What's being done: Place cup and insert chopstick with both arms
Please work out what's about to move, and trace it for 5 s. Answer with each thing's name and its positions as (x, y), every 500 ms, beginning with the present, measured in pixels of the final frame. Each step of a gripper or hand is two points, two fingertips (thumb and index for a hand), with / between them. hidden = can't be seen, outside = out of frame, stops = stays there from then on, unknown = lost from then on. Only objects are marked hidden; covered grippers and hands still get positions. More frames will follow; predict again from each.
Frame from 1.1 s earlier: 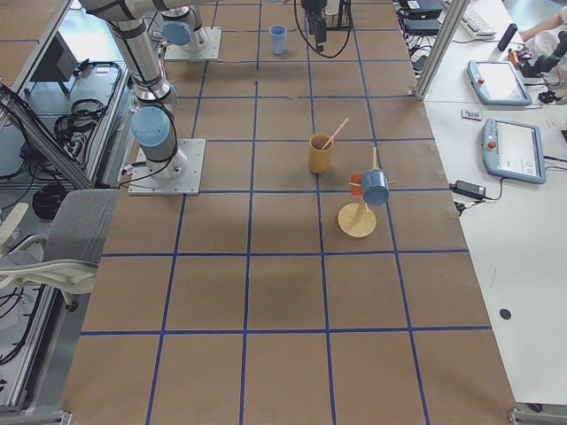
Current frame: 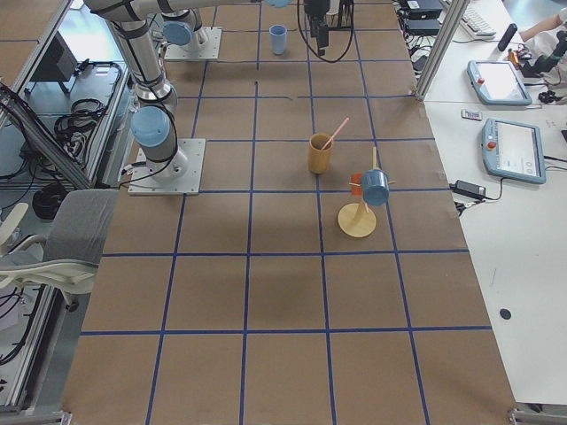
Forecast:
light blue cup: (278, 40) (278, 40) (278, 40) (278, 40) hidden hidden hidden hidden hidden (313, 86) (313, 85)
right gripper: (322, 55)/(322, 50) (322, 55)/(322, 50) (323, 55)/(323, 51) (324, 56)/(324, 52) (335, 78)/(335, 74) (347, 103)/(346, 97) (353, 121)/(348, 113) (351, 126)/(344, 117) (348, 131)/(340, 122) (345, 134)/(338, 125) (342, 133)/(338, 129)
left gripper: outside outside outside (276, 42)/(276, 36) (283, 39)/(284, 35) (294, 39)/(295, 36) (315, 53)/(315, 50) (314, 68)/(315, 64) (313, 83)/(314, 78) (313, 91)/(314, 86) outside

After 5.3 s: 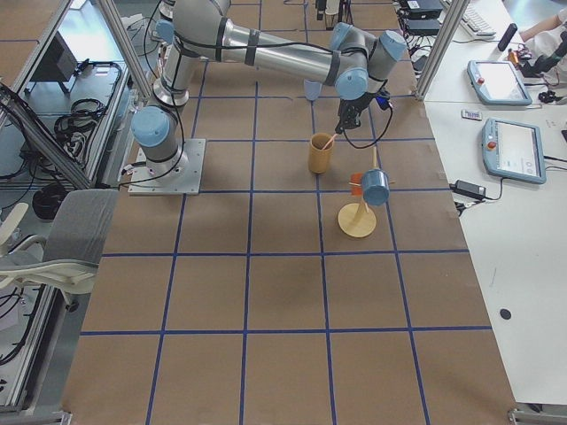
pink chopstick: (328, 144) (332, 133) (331, 108) (325, 72) (319, 49) (314, 60) (314, 68) (312, 73) (307, 71) stops
right gripper: (340, 133)/(338, 131) (345, 116)/(343, 114) (341, 89)/(340, 87) (330, 55)/(329, 53) (321, 33)/(320, 31) (315, 43)/(315, 41) (315, 53)/(315, 51) (321, 58)/(321, 55) (335, 58)/(334, 54) (331, 63)/(331, 59) (320, 70)/(320, 66)
human hand: (523, 39)/(518, 35) (523, 39)/(518, 35) (513, 34)/(505, 31) (496, 26)/(483, 23) (484, 19)/(467, 18) outside outside outside outside outside outside

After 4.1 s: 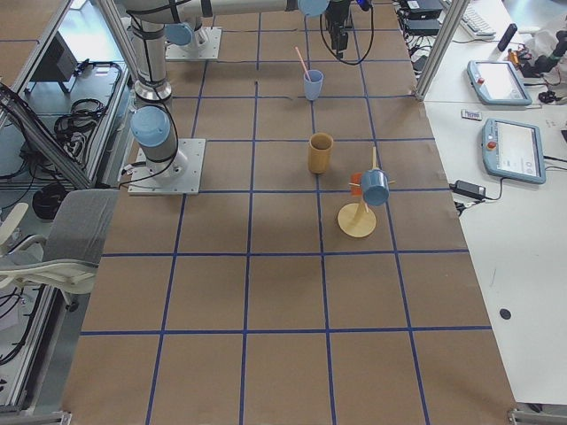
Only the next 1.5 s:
right gripper: (339, 58)/(338, 54) (328, 65)/(328, 61) (320, 68)/(320, 64) (321, 61)/(321, 58)

